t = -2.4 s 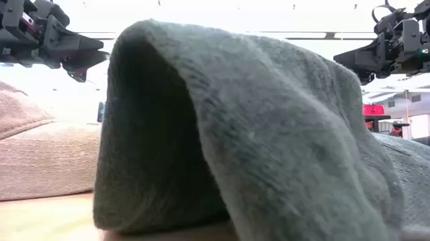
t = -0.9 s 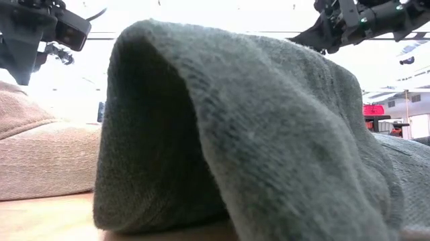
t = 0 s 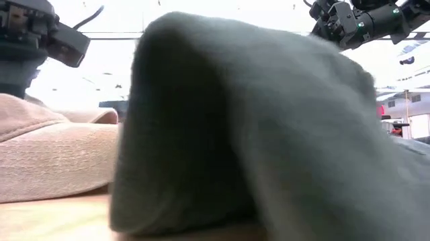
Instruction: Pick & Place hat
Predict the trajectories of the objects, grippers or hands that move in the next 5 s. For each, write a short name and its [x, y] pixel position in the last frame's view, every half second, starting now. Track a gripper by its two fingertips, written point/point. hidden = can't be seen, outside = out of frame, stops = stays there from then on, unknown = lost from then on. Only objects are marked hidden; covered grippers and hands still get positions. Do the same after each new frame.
beige baseball cap: [54, 124] [57, 67] [95, 77] [107, 98] [106, 121] hidden hidden hidden hidden hidden hidden
left gripper: [7, 131]/[15, 127] [62, 59]/[63, 55] [102, 70]/[103, 67] [116, 93]/[116, 90] [109, 119]/[110, 116] [107, 133]/[109, 130] [111, 120]/[113, 117] [117, 94]/[119, 90] [127, 89]/[131, 83] [130, 90]/[134, 84] [130, 90]/[134, 84]
right gripper: [299, 52]/[301, 50] [299, 52]/[301, 50] [299, 52]/[301, 50] [300, 54]/[302, 51] [300, 56]/[302, 53] [300, 56]/[302, 54] [300, 57]/[302, 54] [298, 58]/[301, 55] [309, 81]/[314, 79] [324, 113]/[333, 109] [331, 129]/[337, 126]

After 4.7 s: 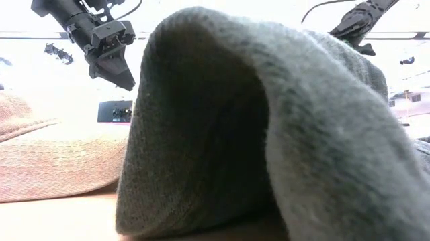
right gripper: [329, 124]/[339, 120] [329, 127]/[333, 124] [310, 110]/[313, 108] [287, 100]/[290, 98] [266, 100]/[269, 98] [259, 100]/[265, 98] [262, 110]/[268, 106] [274, 125]/[280, 122] [265, 114]/[271, 111] [263, 120]/[269, 116] [266, 133]/[273, 129]

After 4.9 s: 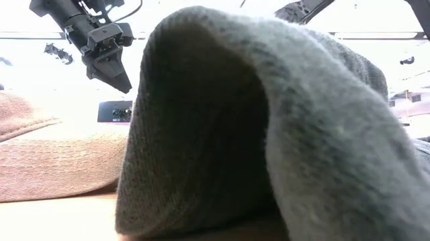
gray-green knit hat: [267, 131] [267, 131] [265, 126] [262, 121] [261, 119] [261, 119] [261, 119] [261, 119] [250, 119] [245, 120] [241, 120]
right gripper: [265, 131]/[272, 127] [269, 141]/[275, 137] outside outside outside outside outside outside outside outside outside

